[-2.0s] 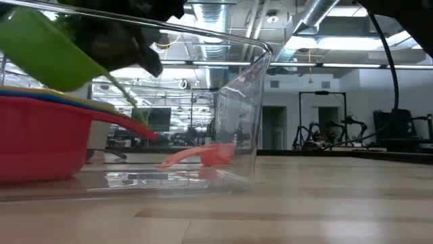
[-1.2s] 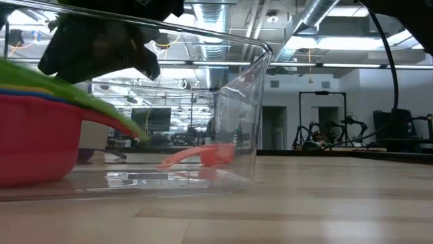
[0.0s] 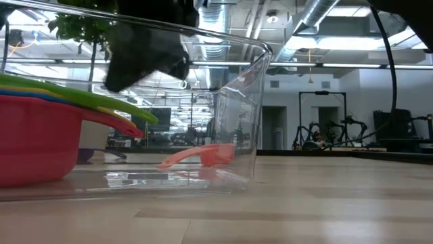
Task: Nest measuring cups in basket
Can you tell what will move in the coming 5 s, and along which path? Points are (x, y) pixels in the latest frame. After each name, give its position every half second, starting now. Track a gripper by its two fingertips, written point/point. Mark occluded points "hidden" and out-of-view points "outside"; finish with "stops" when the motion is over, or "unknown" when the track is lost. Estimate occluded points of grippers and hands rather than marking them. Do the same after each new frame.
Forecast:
green measuring cup: (46, 100) (46, 100) (49, 102) (53, 104) (54, 104) (54, 104) (54, 103) (45, 99) (34, 98) stops
yellow measuring cup: (35, 114) (35, 114) (40, 116) (44, 117) (46, 118) (46, 118) (45, 117) (37, 113) (26, 113) stops
blue measuring cup: (34, 124) (34, 124) (38, 125) (43, 126) (45, 127) (45, 127) (44, 126) (35, 123) (25, 123) stops
large red measuring cup: (37, 139) (37, 139) (40, 140) (44, 140) (46, 140) (46, 140) (45, 139) (38, 137) (29, 138) stops
clear plastic basket: (115, 112) (115, 112) (111, 114) (107, 117) (106, 118) (106, 118) (108, 117) (111, 113) (106, 112) stops
robot's left gripper: outside outside outside outside (28, 74)/(27, 71) (83, 110)/(83, 110) (123, 116)/(124, 116) (159, 133)/(159, 133) (179, 118)/(179, 118) (168, 90)/(168, 90) (89, 42)/(89, 42)
robot's right gripper: (113, 90)/(117, 95) (118, 101)/(119, 103) (111, 128)/(112, 129) (114, 134)/(115, 135) (104, 130)/(105, 131) (102, 129)/(103, 130) (100, 129)/(101, 130) (104, 129)/(105, 129) (107, 132)/(108, 133) (148, 71)/(149, 71) (236, 39)/(236, 39)

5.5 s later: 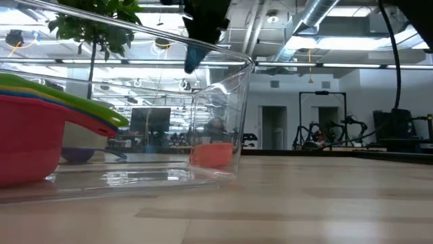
green measuring cup: (37, 98) (37, 98) (35, 98) (39, 100) (45, 101) stops
yellow measuring cup: (28, 113) (28, 113) (27, 113) (31, 113) (37, 114) stops
blue measuring cup: (27, 123) (27, 123) (26, 123) (30, 123) (36, 124) stops
large red measuring cup: (30, 138) (30, 138) (29, 138) (32, 137) (37, 137) stops
clear plastic basket: (106, 112) (106, 112) (108, 110) (115, 106) (118, 105) stops
robot's left gripper: outside outside outside outside outside outside outside (65, 49)/(65, 49) (59, 62)/(59, 62) (59, 59)/(59, 59) (59, 59)/(59, 59)
robot's right gripper: (191, 73)/(191, 73) (159, 78)/(159, 78) (172, 116)/(172, 116) (179, 117)/(179, 117) (183, 118)/(183, 118) (200, 63)/(200, 63) (226, 41)/(226, 41) (217, 89)/(217, 89) (217, 126)/(218, 128) (224, 136)/(227, 137) (225, 137)/(226, 137)

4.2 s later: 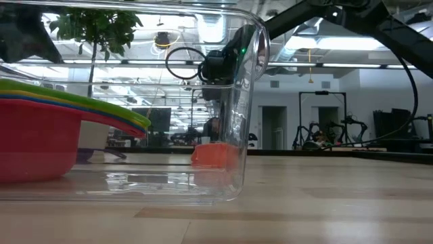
robot's left gripper: (58, 61)/(58, 61) (59, 59)/(59, 59) (59, 58)/(59, 58) (59, 55)/(59, 55) (60, 54)/(60, 54) (56, 55)/(56, 55) (56, 55)/(56, 55) (53, 55)/(53, 55) (49, 56)/(49, 56) (49, 56)/(49, 56) (49, 67)/(49, 67)
robot's right gripper: (218, 133)/(221, 136) (226, 137)/(227, 137) (228, 146)/(229, 146) (230, 147)/(230, 144) (232, 147)/(230, 143) (229, 146)/(225, 142) (232, 146)/(226, 143) (235, 146)/(227, 143) (244, 146)/(235, 144) (244, 139)/(237, 137) (254, 140)/(249, 139)

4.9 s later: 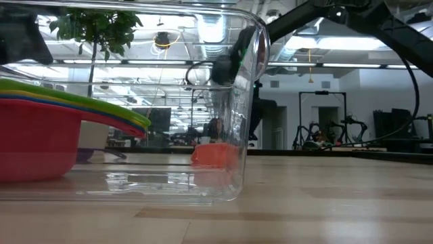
teal measuring cup: hidden hidden hidden hidden hidden hidden hidden hidden hidden (200, 143) (188, 148)
robot's left gripper: (49, 64)/(49, 64) (59, 70)/(59, 70) (76, 69)/(76, 69) (76, 70)/(76, 70) (82, 68)/(82, 68) (89, 73)/(89, 73) (86, 75)/(86, 75) stops
robot's right gripper: (248, 137)/(242, 136) (271, 127)/(269, 128) (246, 107)/(246, 107) (245, 102)/(245, 103) (247, 112)/(244, 107) (251, 142)/(244, 134) (246, 139)/(239, 134) (245, 152)/(237, 146) (230, 140)/(223, 134) (226, 148)/(219, 142) (227, 148)/(220, 141)

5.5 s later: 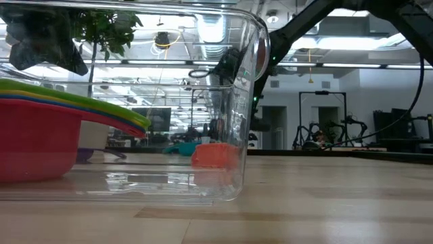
robot's left gripper: (86, 74)/(86, 74) (91, 71)/(91, 71) (88, 73)/(88, 73) (93, 72)/(93, 72) (164, 76)/(164, 76) (196, 103)/(196, 103) (201, 127)/(201, 127) (197, 133)/(197, 133) (192, 135)/(192, 135) (187, 138)/(187, 138) (186, 149)/(186, 149)
robot's right gripper: (234, 142)/(229, 135) (227, 79)/(232, 78) (203, 59)/(206, 61) (191, 87)/(191, 87) (244, 26)/(244, 26) outside outside outside outside stops

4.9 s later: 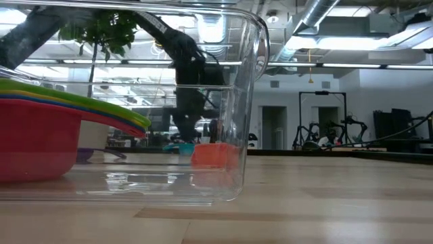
teal measuring cup: (185, 149) (187, 149) hidden (311, 157) (311, 157) (311, 157) (311, 157) (311, 157) (311, 157) (308, 155) (294, 148)
robot's left gripper: (187, 143)/(187, 143) (194, 152)/(194, 152) (218, 154)/(218, 154) (291, 112)/(291, 112) (205, 56)/(205, 56) (55, 54)/(55, 54) (65, 62)/(65, 62) (73, 64)/(73, 64) (79, 76)/(79, 76) stops
robot's right gripper: outside outside outside outside outside (357, 32)/(357, 33) (312, 101)/(312, 101) (324, 101)/(312, 109) (329, 124)/(308, 127) (334, 167)/(311, 164) (310, 176)/(304, 174)

